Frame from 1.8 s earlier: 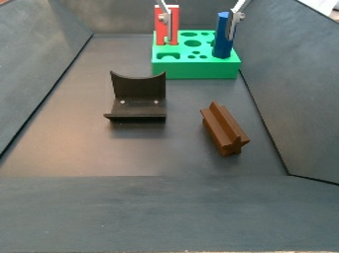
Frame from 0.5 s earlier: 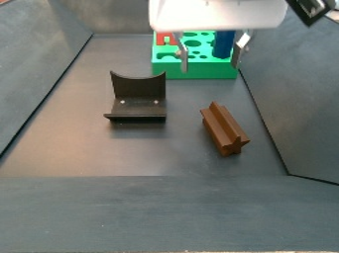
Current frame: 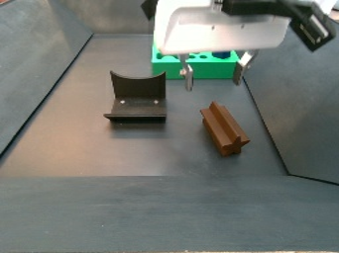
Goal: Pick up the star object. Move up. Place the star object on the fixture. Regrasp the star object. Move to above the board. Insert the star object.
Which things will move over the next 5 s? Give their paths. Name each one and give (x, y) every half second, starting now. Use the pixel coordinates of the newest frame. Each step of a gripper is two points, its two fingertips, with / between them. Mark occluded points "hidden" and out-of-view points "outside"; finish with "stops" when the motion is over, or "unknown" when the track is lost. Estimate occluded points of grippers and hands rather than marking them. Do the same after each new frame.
brown star peg: (225, 128) (225, 128) (225, 128) (228, 128) (233, 129) (231, 130) (229, 130) (232, 124) (236, 109) (243, 88) (249, 68)
gripper: (190, 90)/(231, 85) (189, 102)/(229, 98) (182, 115)/(222, 112) (187, 121)/(228, 118) (200, 125)/(240, 122) (210, 131)/(227, 129) (211, 132)/(229, 131) (213, 127)/(230, 126) (217, 112)/(236, 111) (220, 96)/(239, 96) (225, 72)/(247, 71)

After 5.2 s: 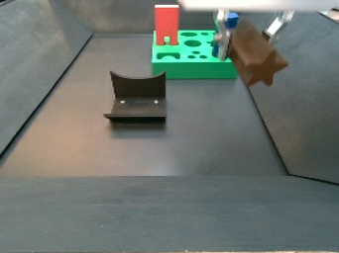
brown star peg: (255, 53) (241, 34) (208, 29) (187, 25) (166, 23) (151, 24) (140, 24) (137, 38) (138, 67) (136, 88) (136, 88)
gripper: (228, 60)/(250, 60) (216, 42)/(238, 42) (190, 37)/(211, 37) (171, 34)/(192, 35) (154, 29)/(174, 30) (140, 25)/(160, 26) (127, 23)/(147, 23) (128, 34)/(147, 34) (129, 67)/(146, 66) (128, 82)/(145, 82) (118, 82)/(155, 82)

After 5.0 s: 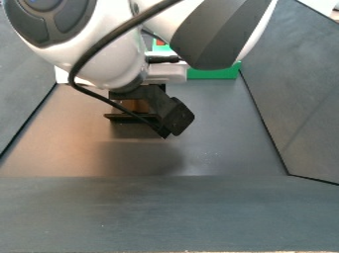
gripper: (118, 82)/(155, 82) (112, 58)/(153, 58) (108, 31)/(152, 31) (111, 6)/(155, 5) (110, 9)/(154, 5) (110, 12)/(155, 6) (110, 10)/(156, 7) (110, 7)/(158, 6) (109, 6)/(157, 4) (117, 42)/(161, 37) (120, 70)/(160, 66)

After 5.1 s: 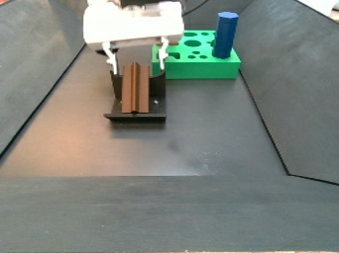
brown star peg: (136, 88) (139, 88) (144, 57) (150, 23) (155, 1) hidden hidden hidden hidden hidden hidden
gripper: (121, 75)/(160, 72) (131, 84)/(148, 83) (136, 57)/(155, 56) (142, 22)/(162, 22) outside outside outside outside outside outside outside

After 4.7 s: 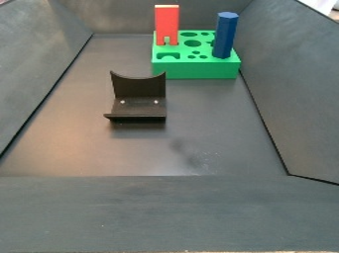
brown star peg: hidden hidden hidden (211, 0) (213, 0) (215, 0) (216, 5) (217, 13) (219, 17) (219, 21) (219, 23)
gripper: outside outside outside outside outside outside outside (212, 6)/(225, 7) (214, 11)/(227, 12) (215, 14)/(227, 15) (214, 17)/(226, 19)

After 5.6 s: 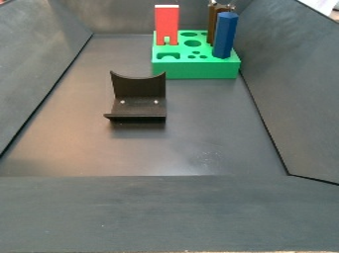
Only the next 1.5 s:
brown star peg: (218, 25) (218, 29) (219, 33) (219, 35)
gripper: (213, 18)/(225, 20) (213, 21)/(225, 24) (214, 26)/(225, 29) (217, 31)/(228, 34)

